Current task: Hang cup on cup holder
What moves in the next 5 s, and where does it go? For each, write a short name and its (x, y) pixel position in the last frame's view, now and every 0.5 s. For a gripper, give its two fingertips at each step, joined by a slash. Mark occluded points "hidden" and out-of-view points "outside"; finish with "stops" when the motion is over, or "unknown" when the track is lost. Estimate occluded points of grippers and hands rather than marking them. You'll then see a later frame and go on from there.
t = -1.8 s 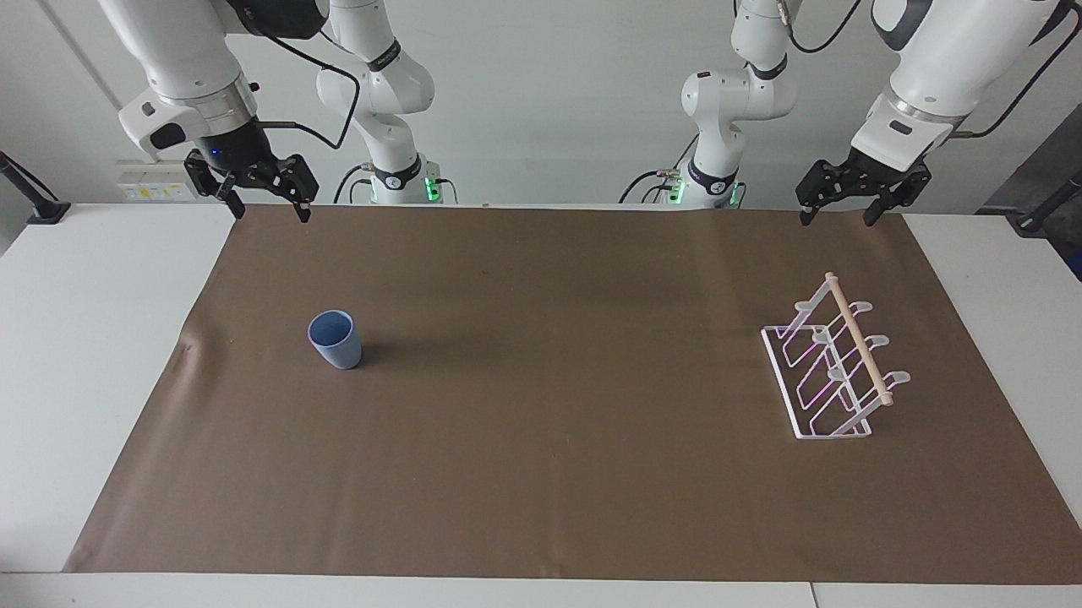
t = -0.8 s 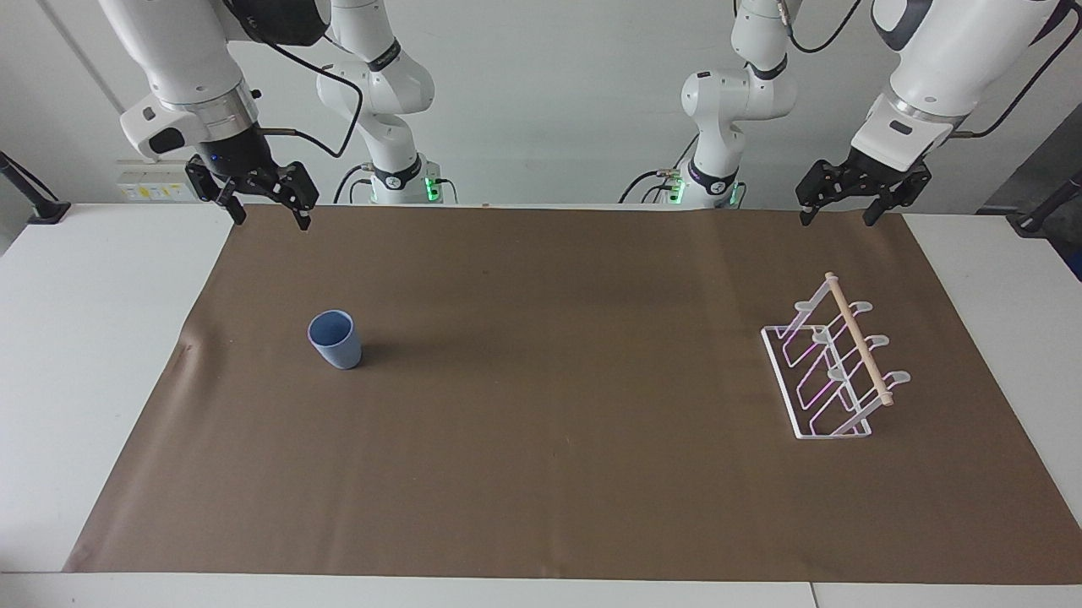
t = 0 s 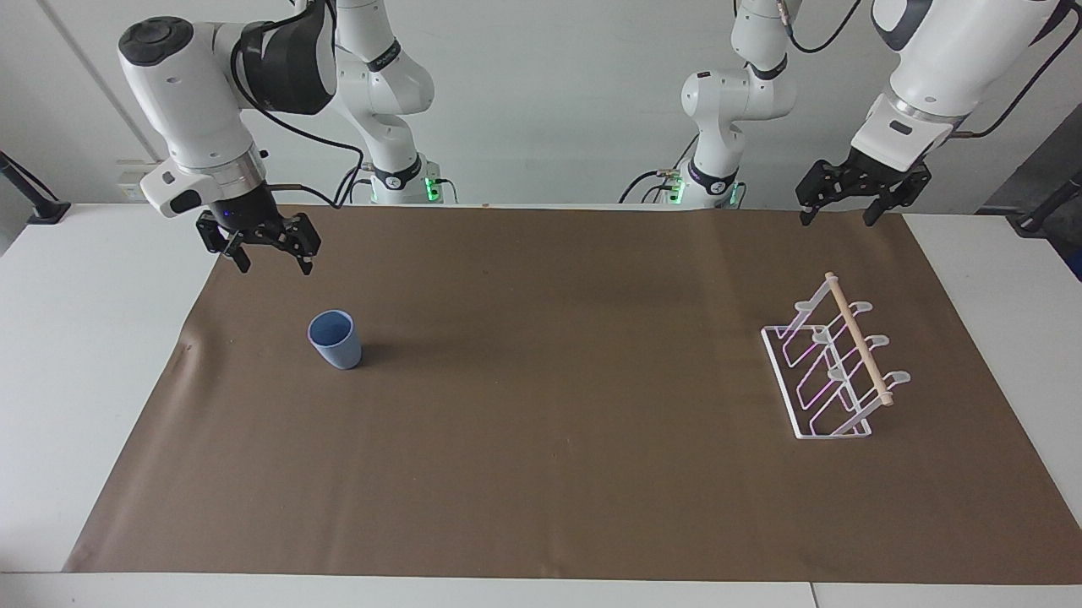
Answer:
blue cup: (335, 339) (335, 339) (335, 339) (335, 339) (334, 340) (334, 340) (347, 324) (388, 305) (440, 277) (492, 245) (541, 240)
robot's left gripper: (808, 220)/(868, 220) (808, 220)/(868, 220) (809, 220)/(868, 220) (808, 220)/(868, 220) (808, 220)/(868, 220) (808, 220)/(868, 220) (808, 220)/(868, 220) (808, 220)/(868, 220) (808, 220)/(868, 220) (806, 220)/(865, 220) (783, 220)/(835, 218)
robot's right gripper: (249, 269)/(306, 270) (272, 322)/(325, 321) (288, 342)/(338, 338) (281, 340)/(330, 337) (296, 344)/(327, 338) (312, 342)/(314, 342) (315, 329)/(317, 329) (363, 311)/(365, 310) (414, 284)/(415, 283) (469, 259)/(470, 257) (514, 253)/(514, 251)

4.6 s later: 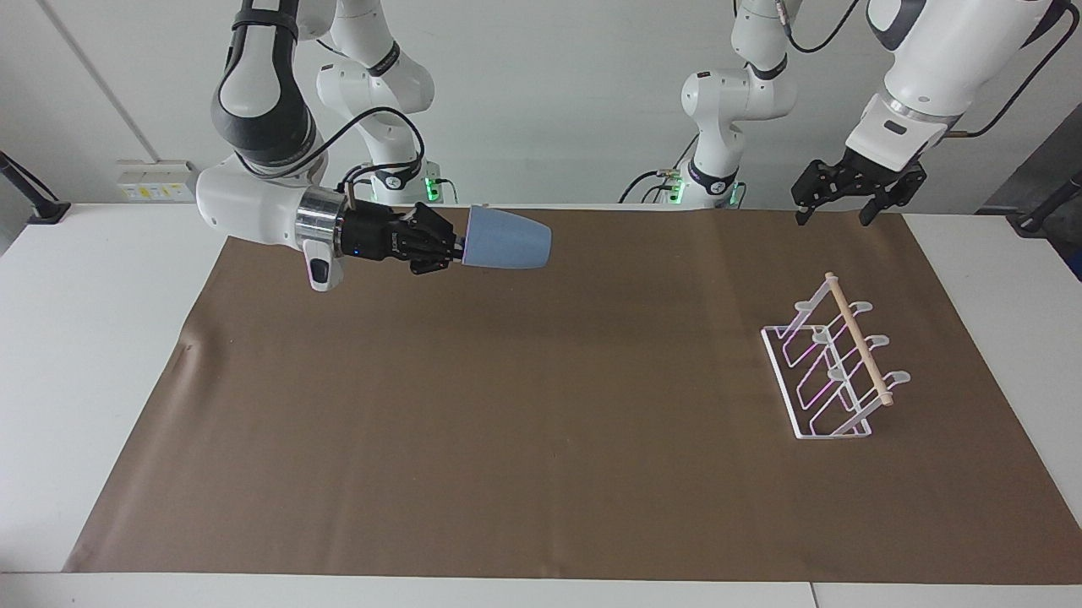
blue cup: (506, 238) (556, 241) (585, 238) (591, 239) (593, 240) (594, 240) (595, 240) (593, 241) (595, 240) (598, 240) (605, 245)
robot's left gripper: (804, 220)/(864, 220) (769, 218)/(816, 216) (726, 213)/(748, 202) (674, 217)/(674, 192) (641, 247)/(630, 209) (615, 279)/(604, 234) (614, 277)/(602, 231) (611, 270)/(603, 233) (613, 269)/(604, 233) (615, 268)/(606, 232) (622, 270)/(613, 235)
robot's right gripper: (482, 254)/(483, 253) (533, 255)/(533, 254) (564, 251)/(564, 250) (572, 250)/(572, 249) (572, 252)/(572, 251) (573, 252)/(573, 250) (574, 251)/(574, 250) (572, 254)/(572, 252) (573, 253)/(573, 252) (570, 262)/(571, 252) (565, 267)/(567, 245)

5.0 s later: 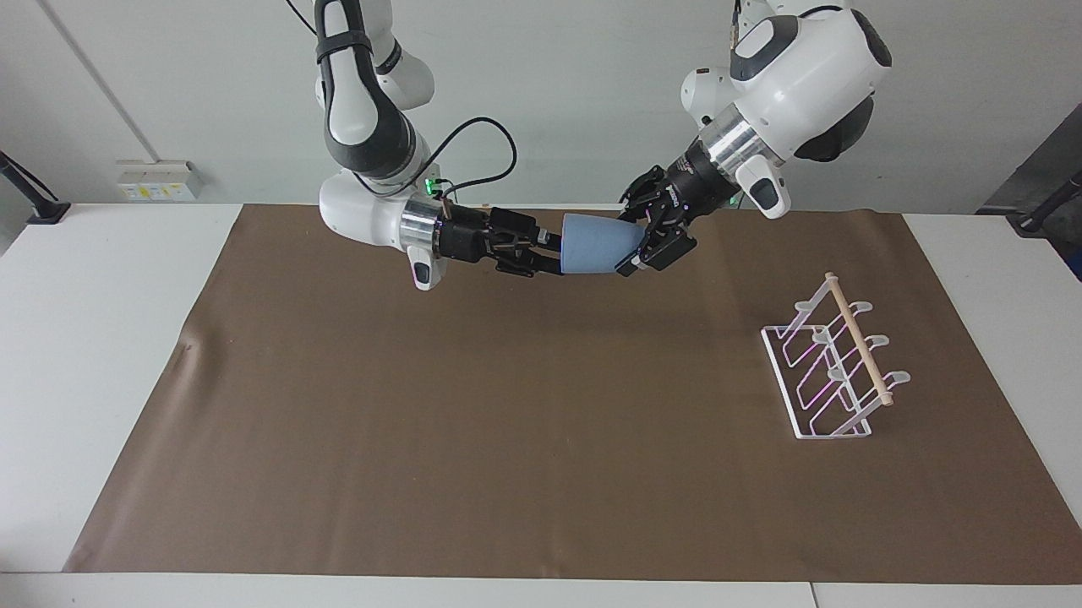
blue cup: (605, 245) (643, 268) (680, 291) (749, 316) (815, 338) (852, 358) (862, 374) (848, 377) (833, 383) (818, 392) (815, 390)
robot's left gripper: (622, 270)/(614, 236) (661, 291)/(654, 259) (698, 311)/(699, 284) (764, 333)/(766, 308) (834, 350)/(840, 326) (867, 370)/(882, 345) (875, 388)/(895, 363) (849, 393)/(871, 370) (847, 390)/(869, 368) (846, 388)/(871, 363) (854, 370)/(888, 340)
robot's right gripper: (565, 267)/(567, 245) (542, 283)/(553, 259) (483, 304)/(510, 280) (425, 313)/(470, 299) (351, 320)/(404, 312) (296, 283)/(355, 279) (278, 250)/(339, 246) (239, 226)/(299, 227) (205, 220)/(265, 224) (212, 216)/(270, 222) (227, 217)/(285, 223)

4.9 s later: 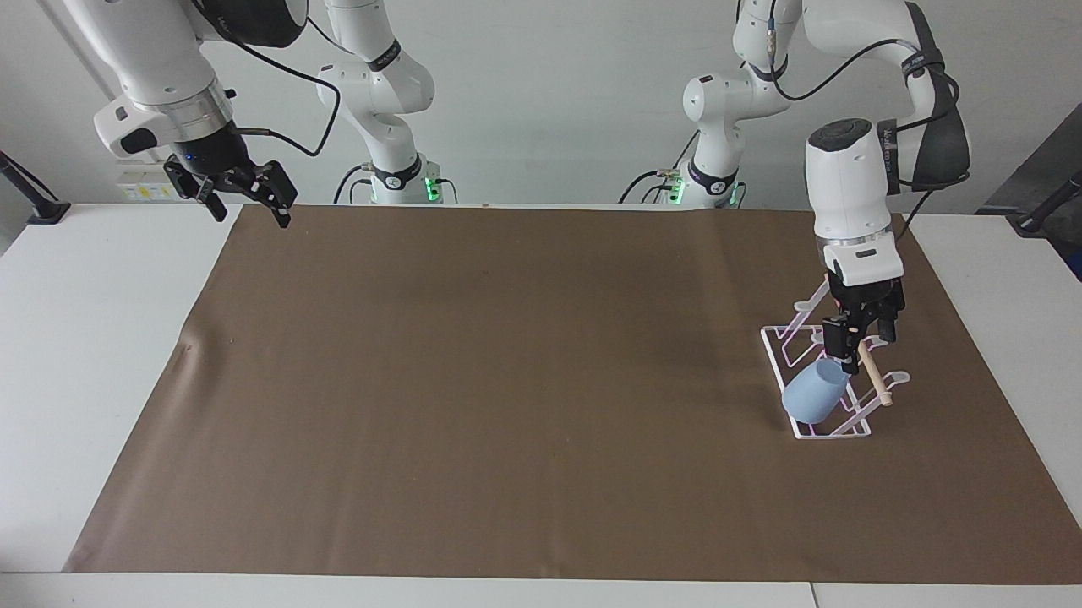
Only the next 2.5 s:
robot's left gripper: (856, 372)/(890, 342) (828, 331)/(871, 304) (819, 263)/(879, 254) (817, 234)/(877, 234) (806, 222)/(867, 225) (817, 215)/(877, 217)

